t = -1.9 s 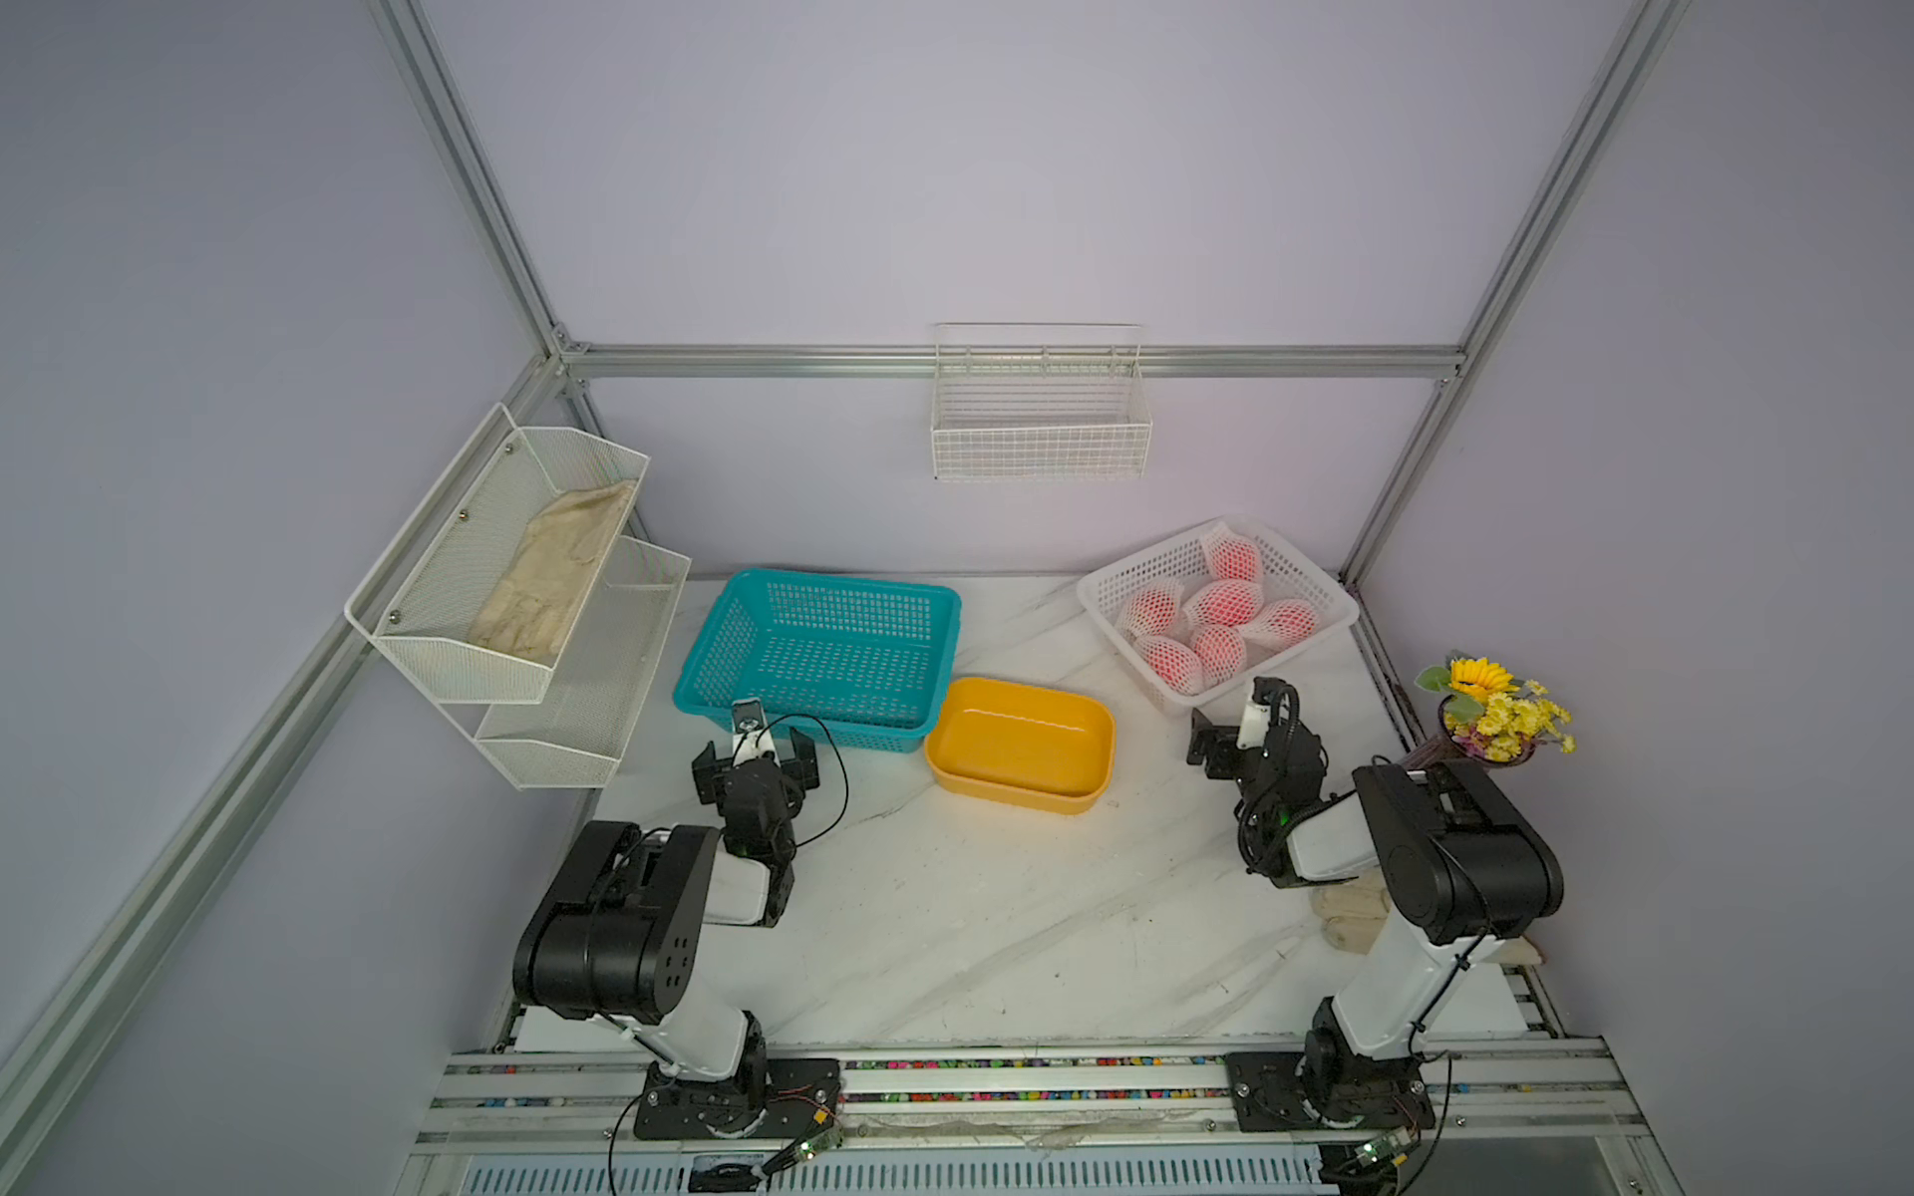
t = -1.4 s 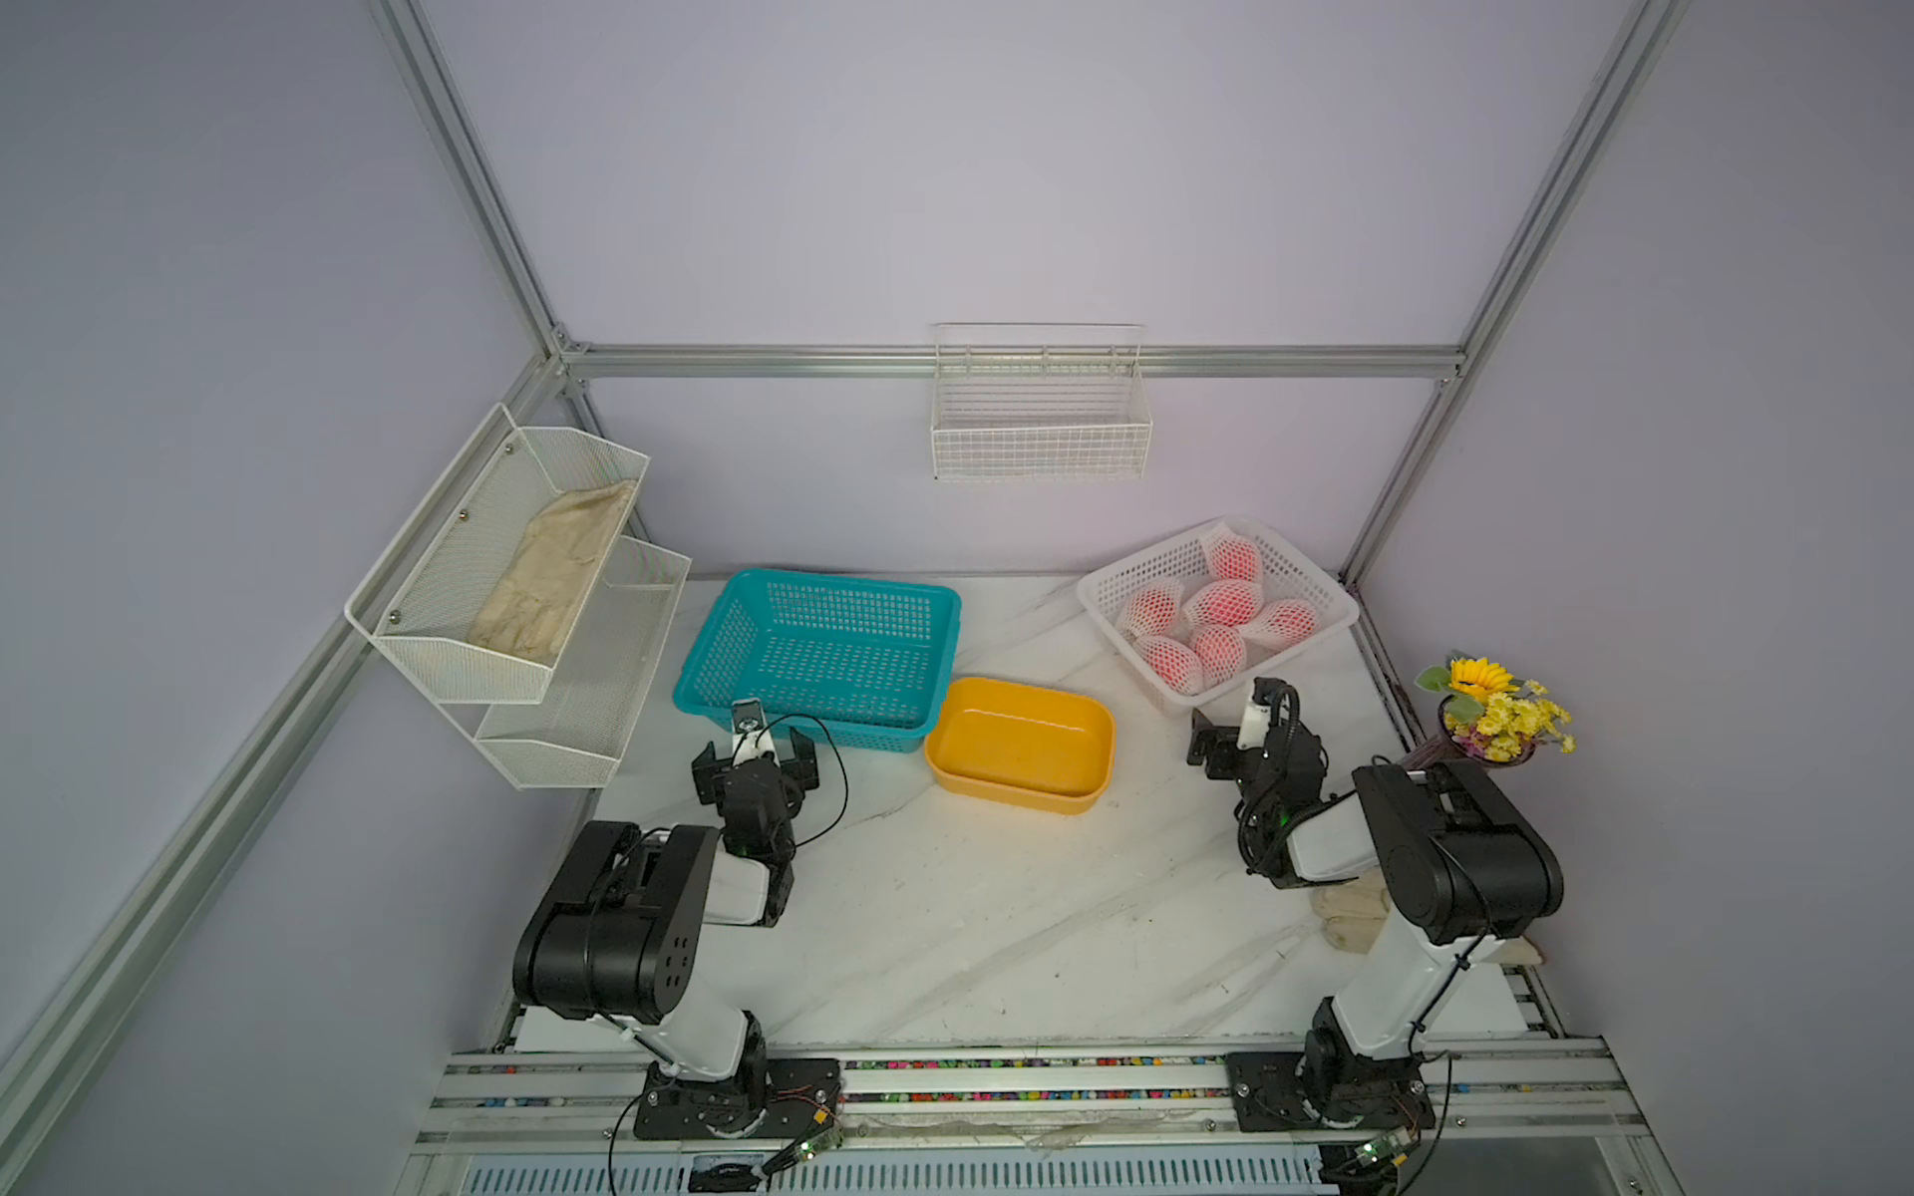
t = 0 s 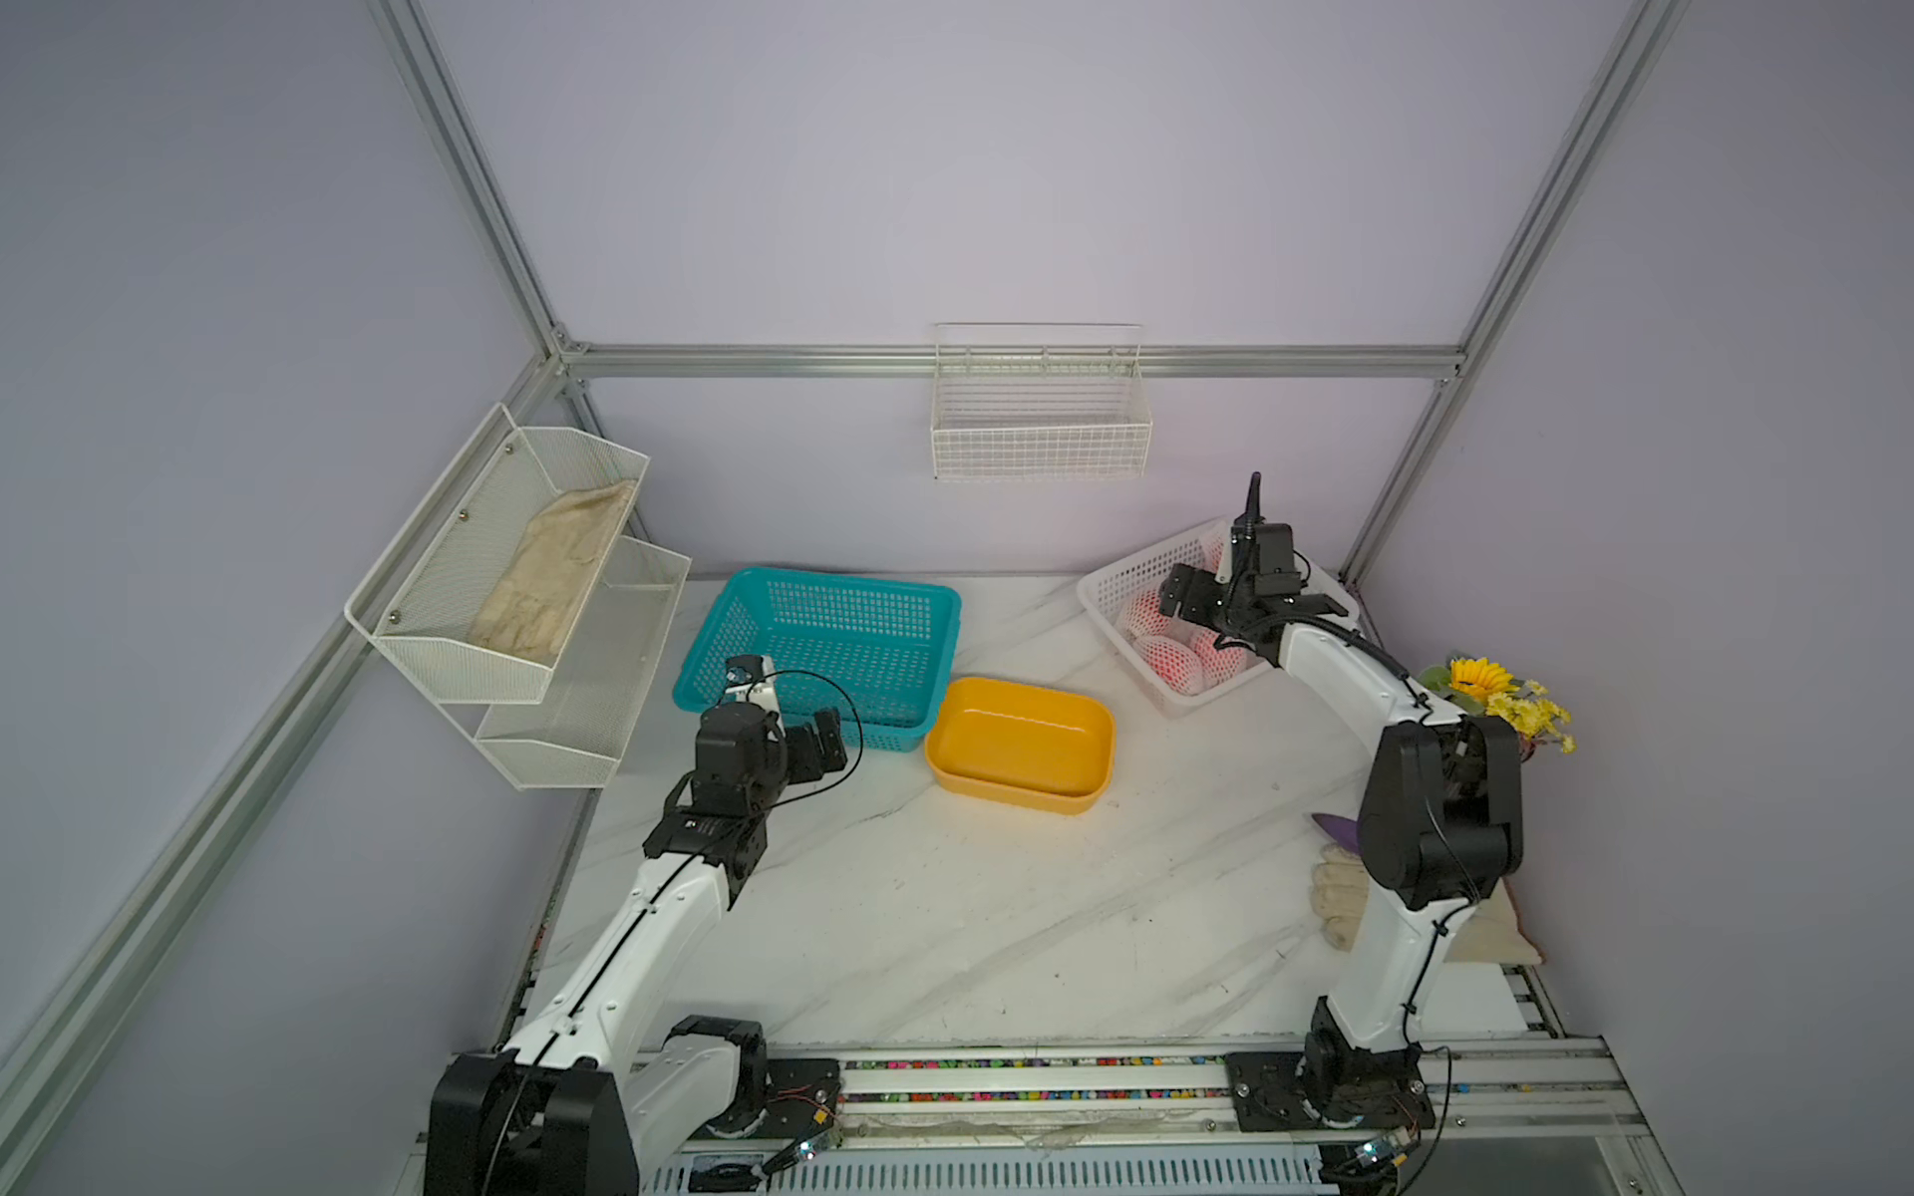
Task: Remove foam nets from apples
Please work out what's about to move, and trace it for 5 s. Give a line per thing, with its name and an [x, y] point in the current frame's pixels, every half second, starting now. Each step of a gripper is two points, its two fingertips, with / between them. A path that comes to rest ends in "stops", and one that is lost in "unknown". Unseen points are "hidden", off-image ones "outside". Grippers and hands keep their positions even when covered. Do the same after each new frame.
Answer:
red apple: [1151, 616] hidden hidden hidden hidden hidden hidden [1104, 631] [1071, 712] [1023, 774] [991, 834]
white foam net: [1154, 610] hidden hidden hidden hidden hidden hidden [1104, 628] [1071, 721] [1017, 774] [985, 830]
robot's left gripper: [762, 725]/[836, 713] [798, 699]/[867, 691] [814, 699]/[880, 692] [819, 700]/[884, 694] [820, 696]/[885, 690] [819, 685]/[887, 682] [819, 684]/[888, 681] [829, 684]/[900, 685] [833, 712]/[905, 721] [850, 731]/[920, 739] [844, 754]/[913, 755]
robot's right gripper: [1161, 585]/[1221, 606] [1125, 583]/[1175, 613] [1136, 583]/[1186, 617] [1132, 593]/[1176, 622] [1141, 593]/[1177, 616] [1150, 548]/[1188, 567] [1121, 585]/[1163, 595] [1075, 644]/[1116, 636] [1048, 725]/[1083, 700] [1003, 798]/[1027, 759] [977, 871]/[986, 815]

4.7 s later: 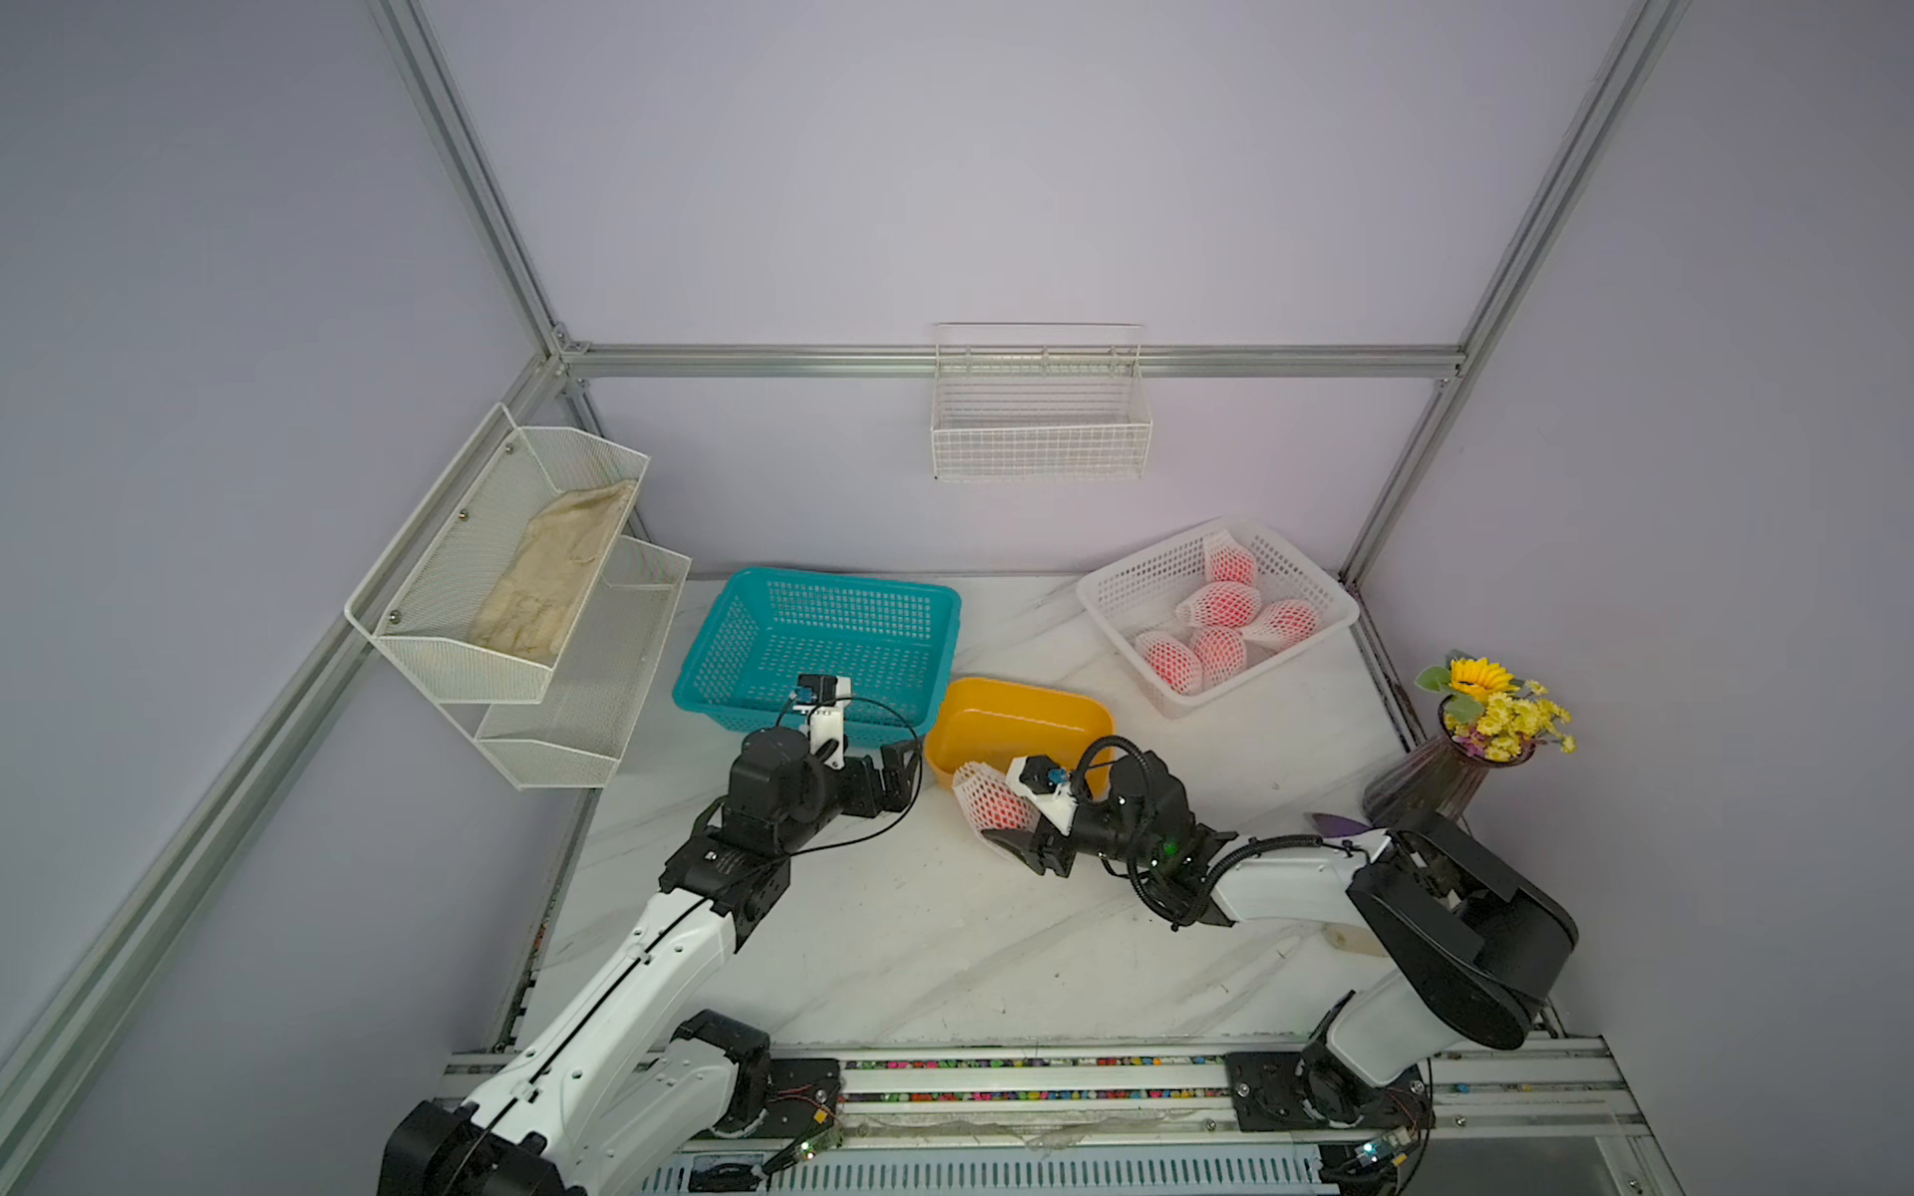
red apple: [999, 807] [984, 858] [975, 858] [977, 860] [986, 861] [999, 861] [997, 860] [979, 853] stops
white foam net: [993, 801] [978, 855] [972, 855] [982, 859] [994, 861] [1001, 861] [997, 857] [973, 847] stops
robot's left gripper: [850, 740]/[918, 746] [841, 776]/[909, 772] [837, 809]/[904, 796] [818, 827]/[886, 808] [793, 828]/[860, 801] [791, 833]/[858, 804] [798, 840]/[864, 812] [847, 833]/[900, 815] [874, 827]/[919, 814] [901, 843]/[933, 835] [929, 841]/[933, 840]
robot's right gripper: [984, 834]/[1002, 786] [981, 885]/[986, 827] [975, 887]/[980, 810] [945, 853]/[965, 783] [956, 855]/[992, 804] [955, 874]/[994, 829] [959, 869]/[987, 834] [954, 863]/[970, 819] [953, 877]/[963, 832] [948, 872]/[958, 826] [947, 891]/[960, 819]

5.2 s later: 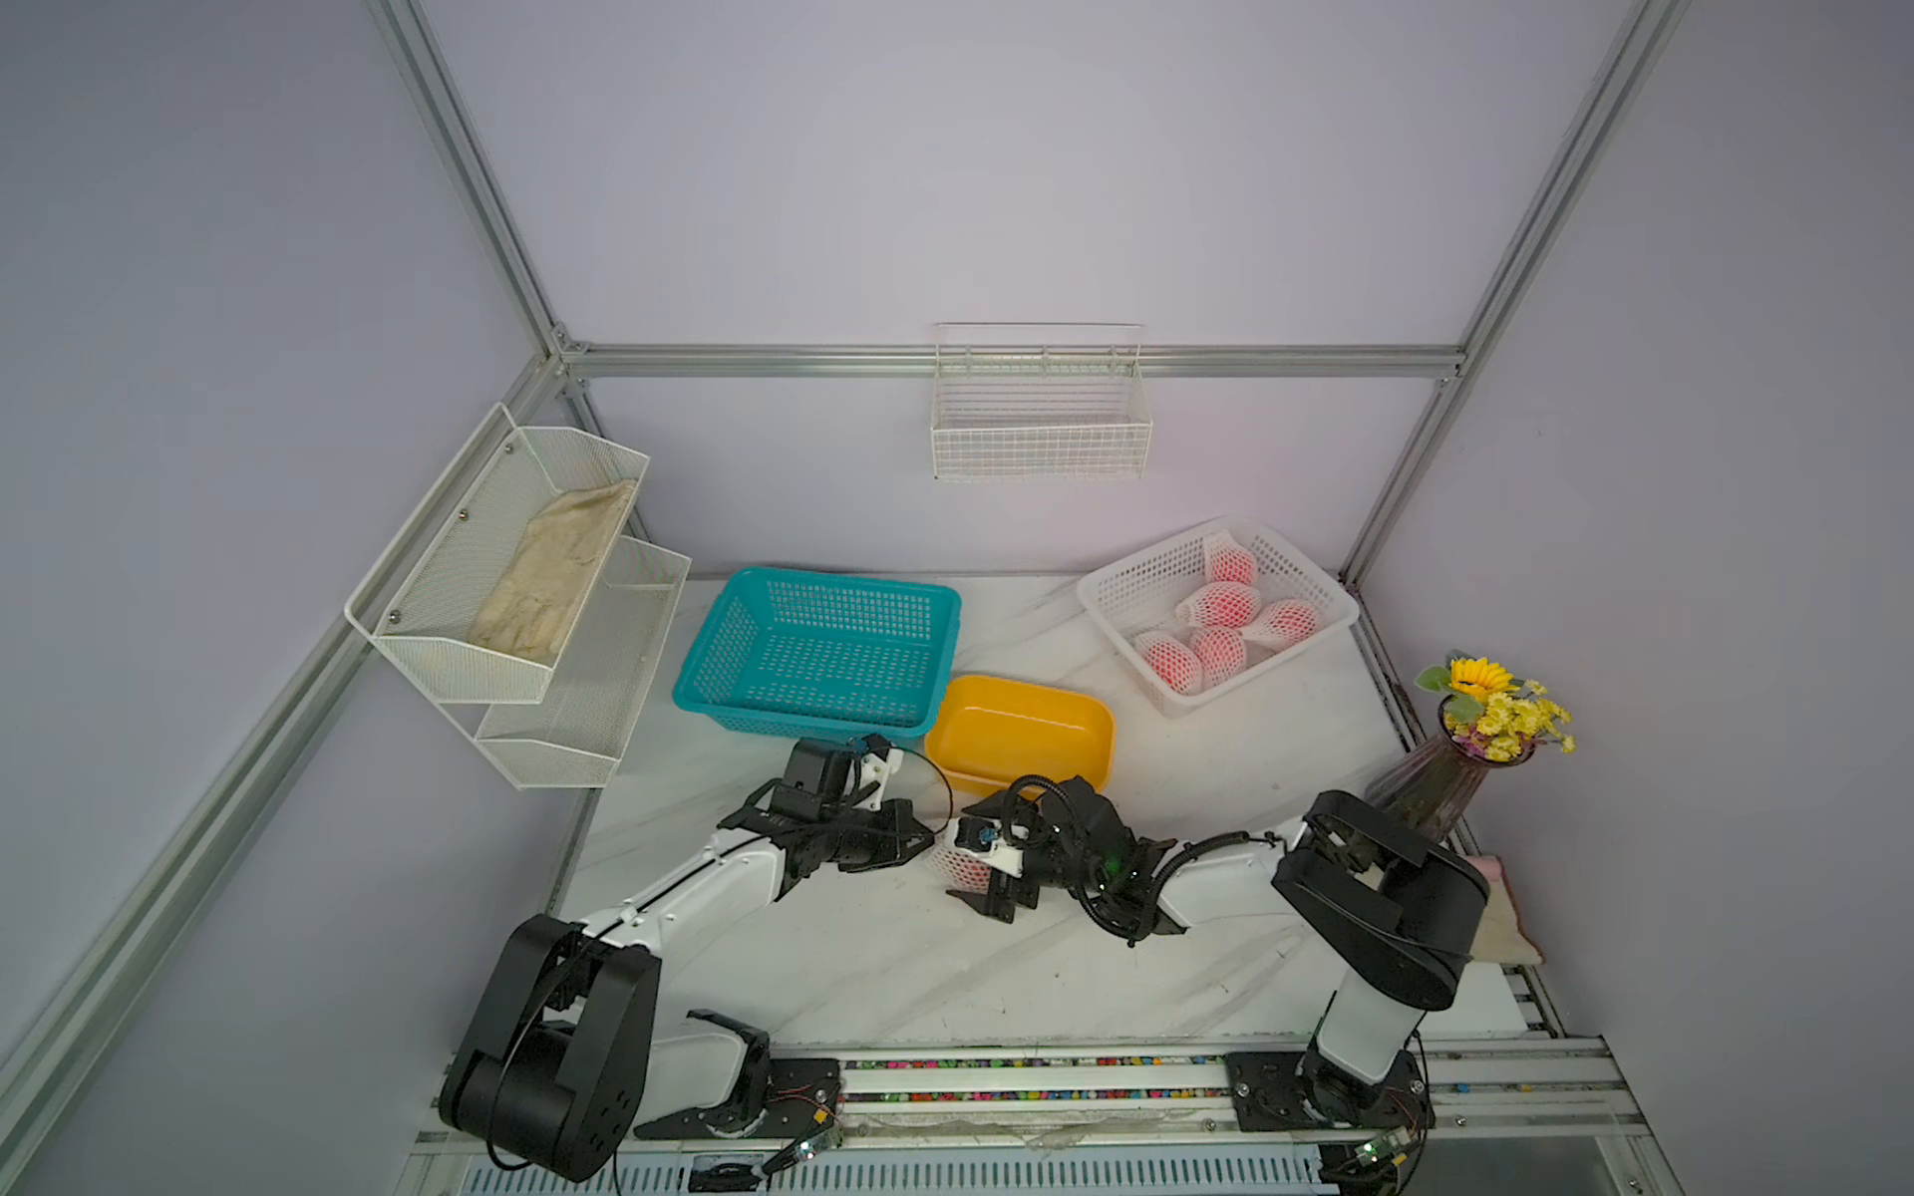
robot's left gripper: [931, 840]/[933, 840] [947, 820]/[949, 819] [960, 825]/[961, 825] [964, 819]/[968, 818] [967, 824]/[981, 822] [930, 793]/[982, 799] [913, 804]/[961, 828] [941, 819]/[980, 846] [968, 835]/[981, 846] [973, 838]/[981, 845] [984, 833]/[992, 841]
robot's right gripper: [949, 892]/[964, 815] [967, 878]/[986, 795] [996, 889]/[1016, 821] [985, 862]/[997, 811] [989, 848]/[992, 831] [991, 843]/[992, 837] [992, 844]/[993, 839] [993, 842]/[994, 839] [993, 838]/[995, 830] [994, 858]/[1002, 819] [993, 858]/[996, 839]

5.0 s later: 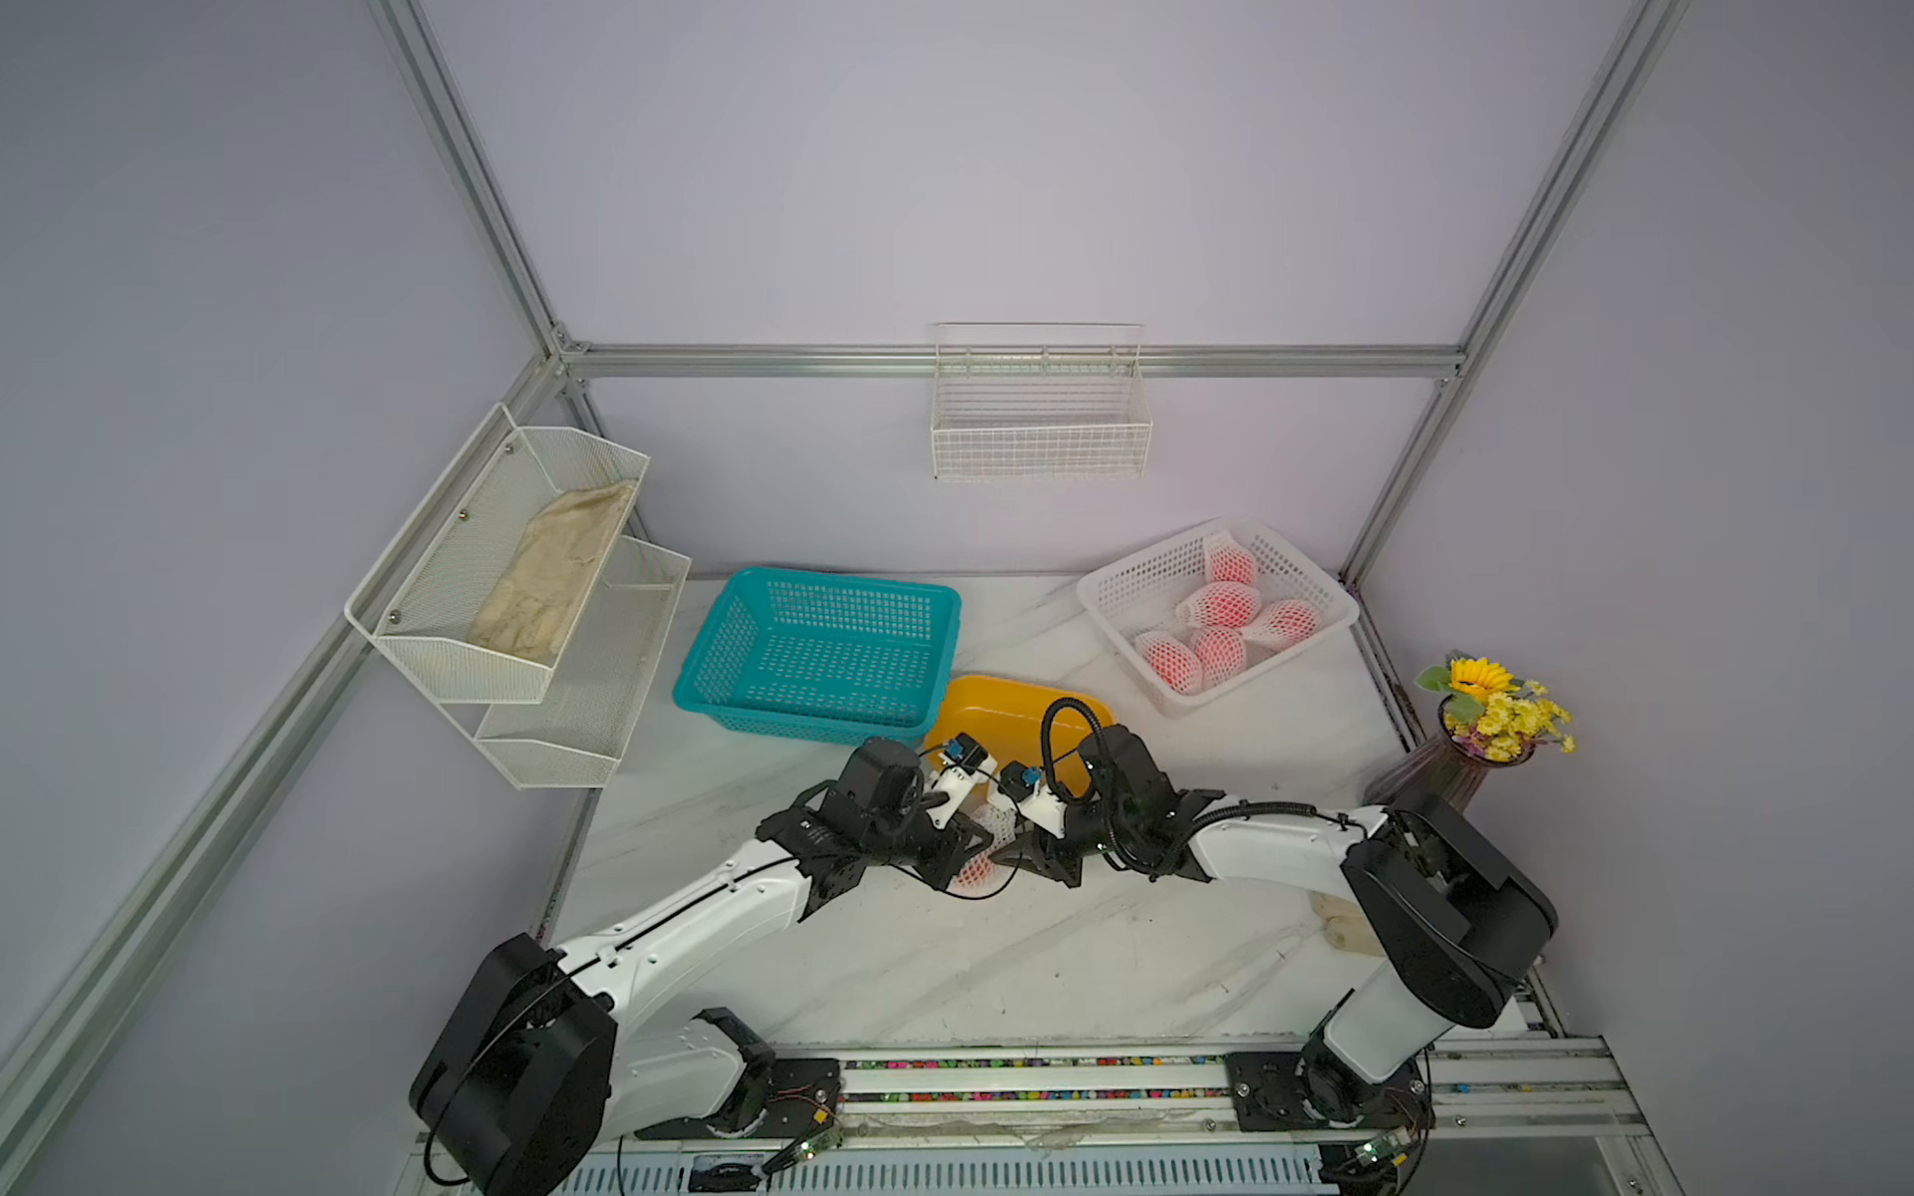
white foam net: [981, 840] [981, 846] [979, 840] [983, 780] hidden hidden [1032, 758] stops
robot's left gripper: [984, 833]/[992, 841] [966, 828]/[991, 850] [945, 826]/[982, 853] [922, 799]/[970, 829] [870, 767]/[942, 796] [871, 789]/[938, 820] [872, 801]/[942, 835] [905, 831]/[968, 869] [937, 843]/[993, 882] [954, 852]/[992, 882] [919, 740]/[960, 763]
robot's right gripper: [993, 858]/[996, 839] [994, 849]/[995, 846] [993, 840]/[994, 836] [997, 808]/[997, 804] [1018, 690]/[1021, 687] [1050, 726]/[1052, 723] [1019, 752]/[1041, 726] [1015, 715]/[1064, 671] [1071, 740]/[1132, 702] stops

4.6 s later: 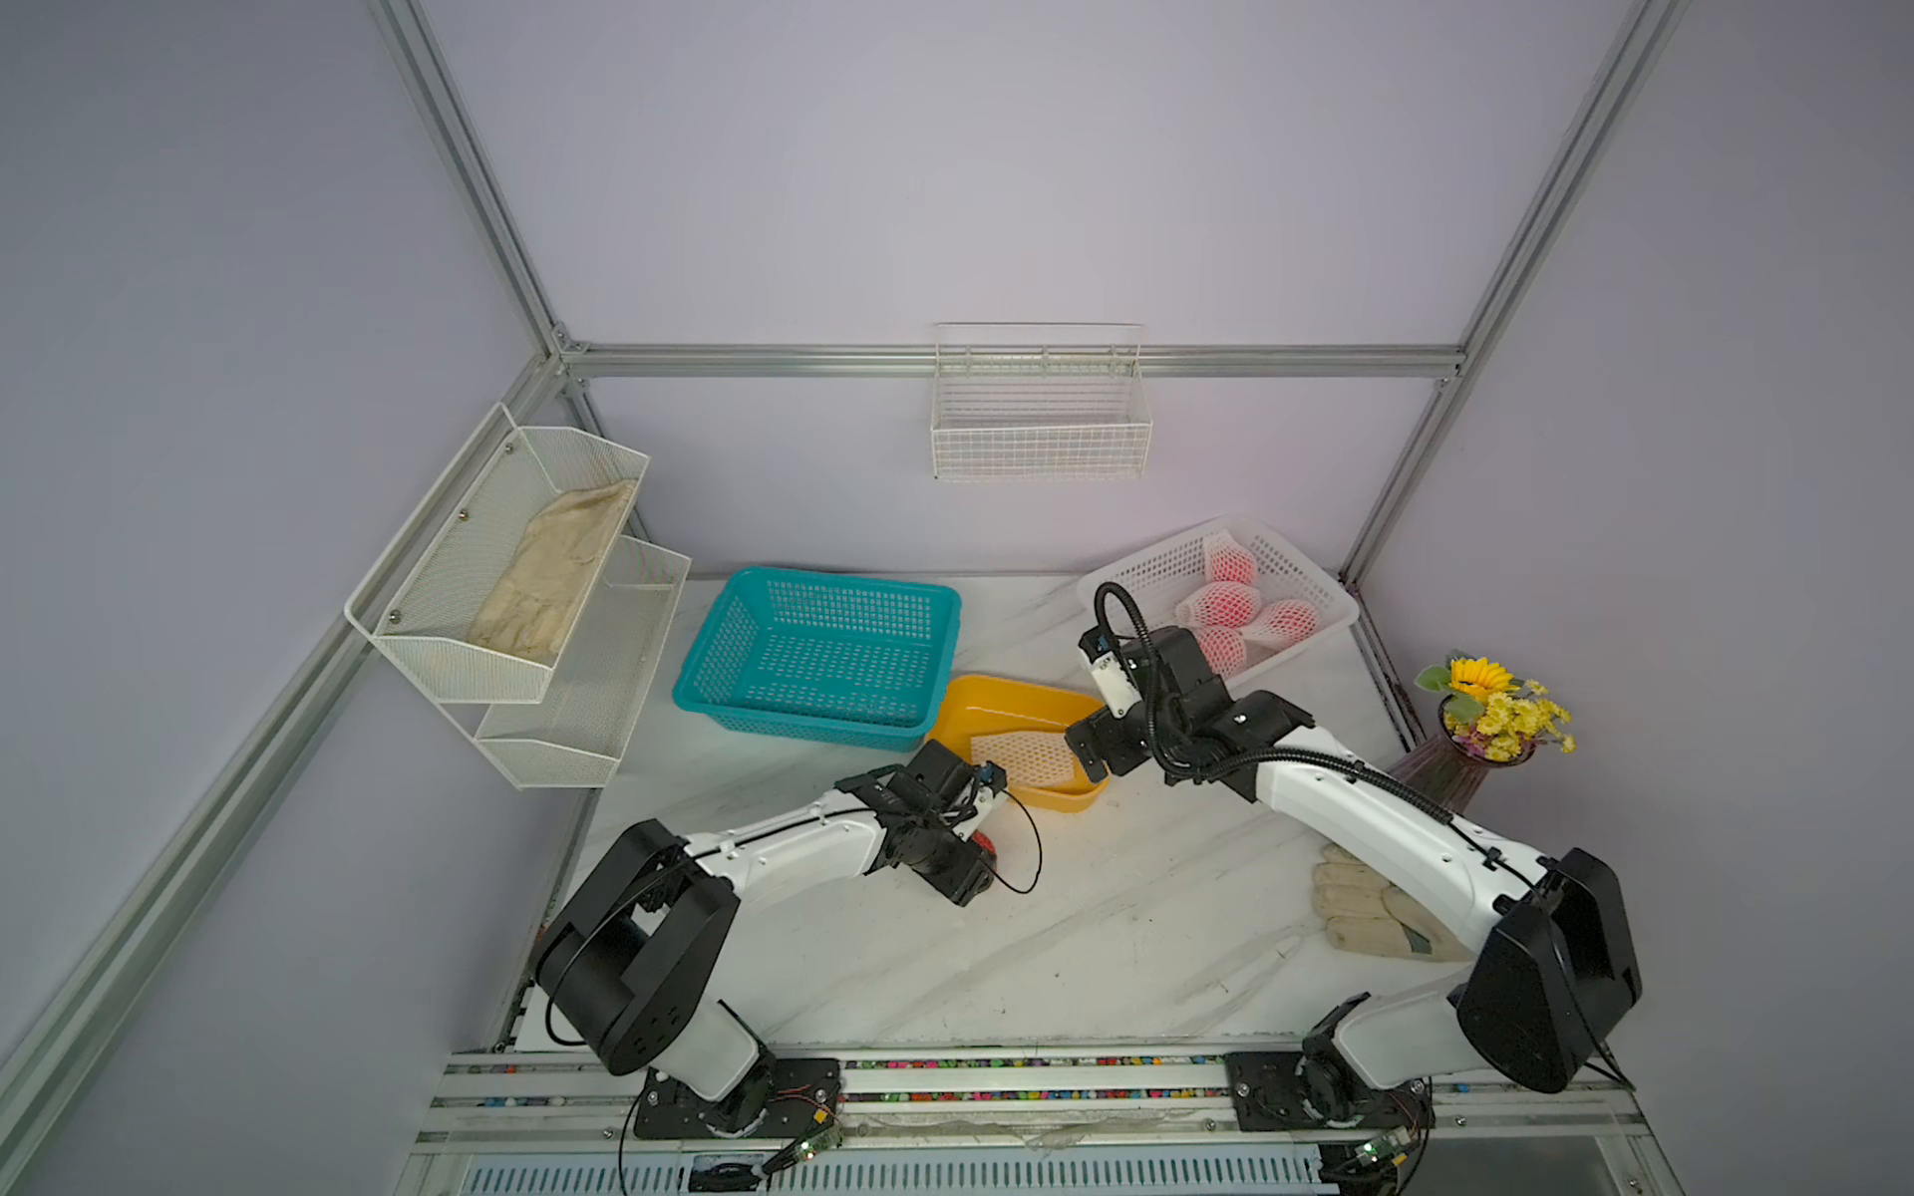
red apple: [972, 855] hidden hidden hidden [879, 700] stops
robot's left gripper: [953, 855]/[988, 883] [887, 686]/[931, 702] [853, 681]/[890, 685] [857, 700]/[905, 705] [837, 651]/[906, 658] [849, 716]/[924, 736] [848, 739]/[921, 758] [854, 754]/[925, 773] stops
robot's right gripper: [1070, 737]/[1133, 701] [1076, 734]/[1139, 699] [1090, 732]/[1156, 700] [1100, 742]/[1165, 712] [1118, 735]/[1185, 707] [1140, 656]/[1206, 644] [1153, 651]/[1213, 628] [1145, 662]/[1195, 635] [1162, 652]/[1216, 628] [1164, 644]/[1221, 621] [1161, 662]/[1209, 637]

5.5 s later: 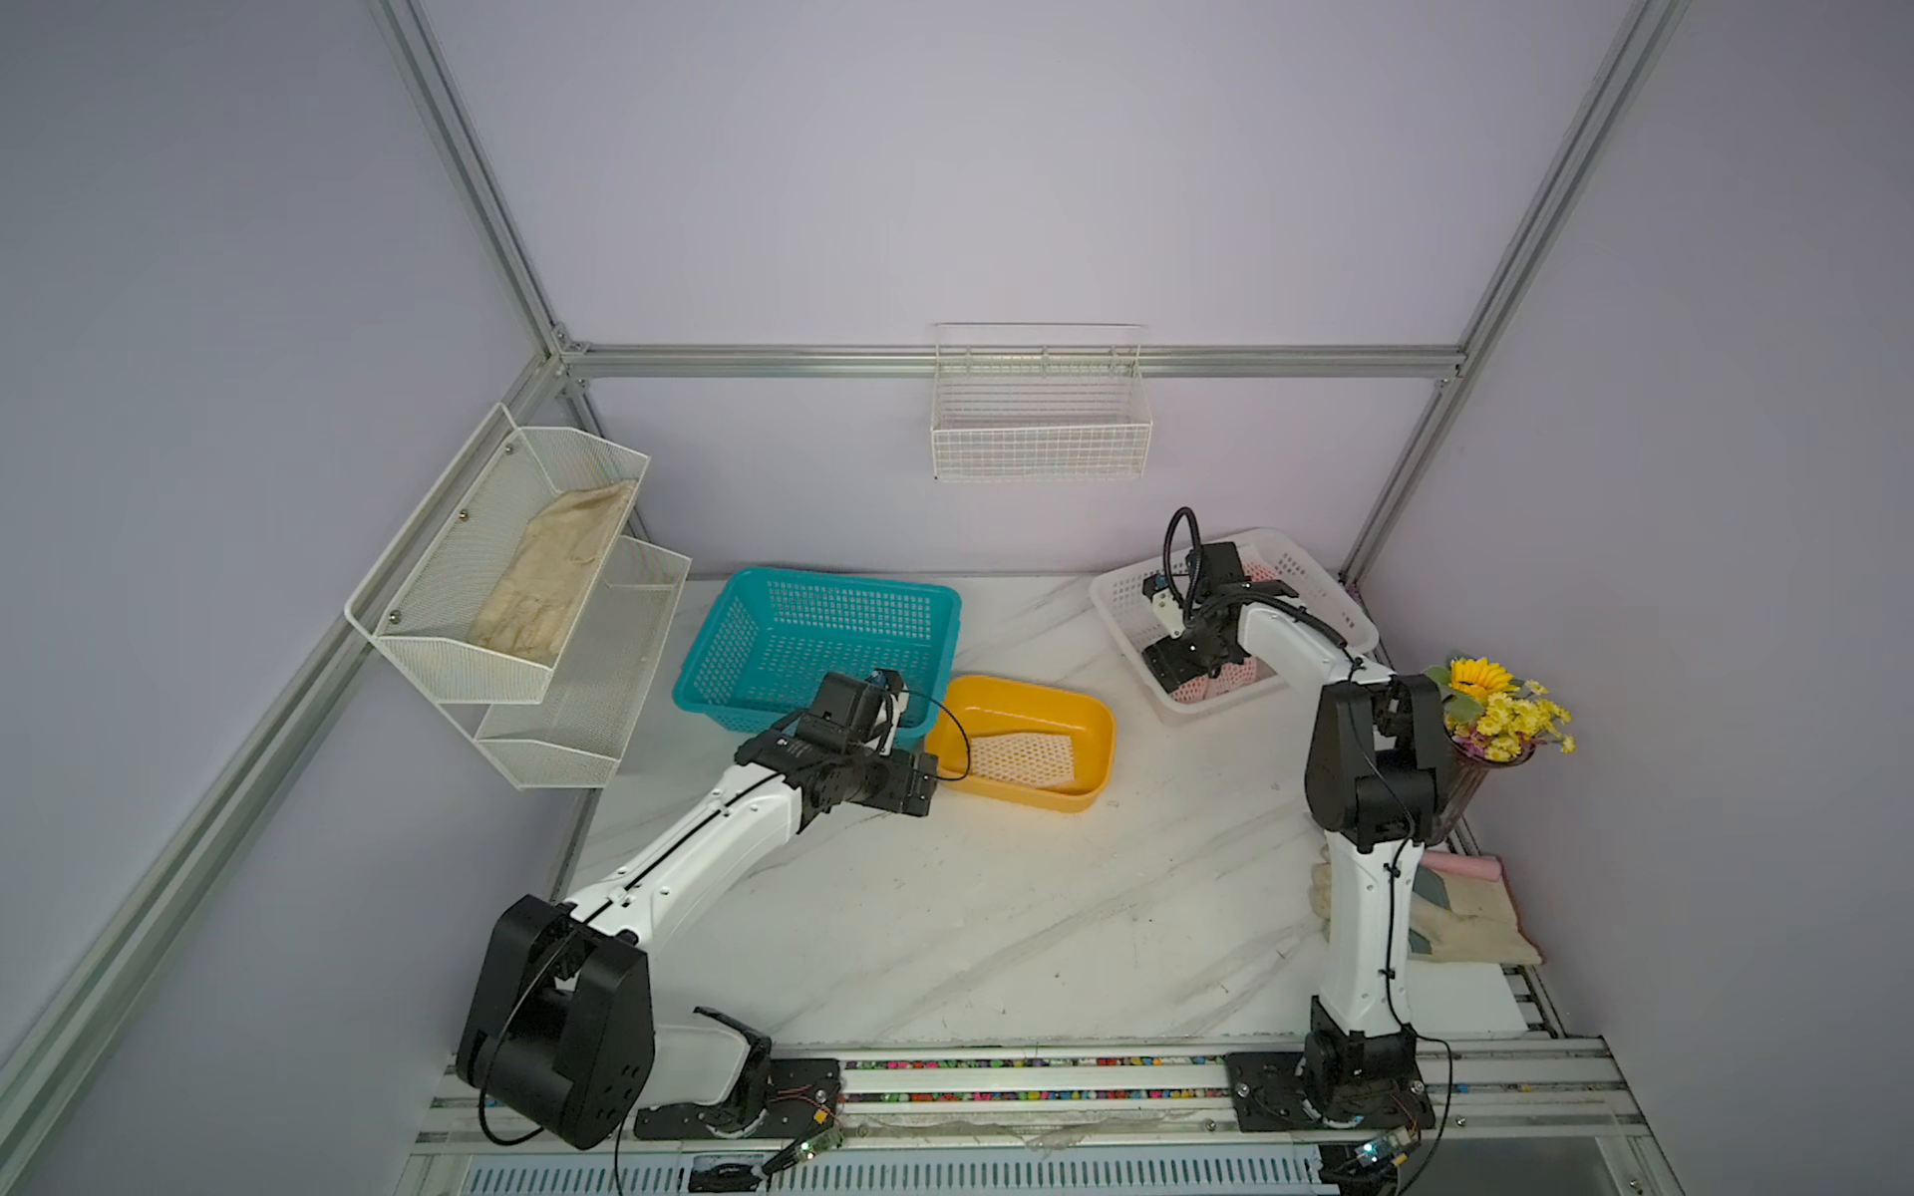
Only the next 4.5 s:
apple in foam net: [1184, 676] [1184, 676] [1182, 663] [1171, 647] [1115, 652] [1043, 735] [976, 857] [965, 882] stops
robot's left gripper: [865, 769]/[935, 783] [866, 771]/[935, 787] [868, 770]/[937, 786] [871, 769]/[939, 785] [870, 765]/[939, 781] [842, 761]/[917, 774] [811, 802]/[887, 796] [846, 826]/[915, 811] [866, 846]/[925, 829] [888, 862]/[936, 841]
robot's right gripper: [1150, 678]/[1192, 656] [1149, 672]/[1184, 655] [1156, 638]/[1195, 623] [1155, 620]/[1194, 606] [1098, 637]/[1133, 611] [1008, 768]/[1025, 723] [969, 893]/[969, 843] [967, 910]/[965, 850] [970, 912]/[969, 838] [973, 905]/[974, 832]

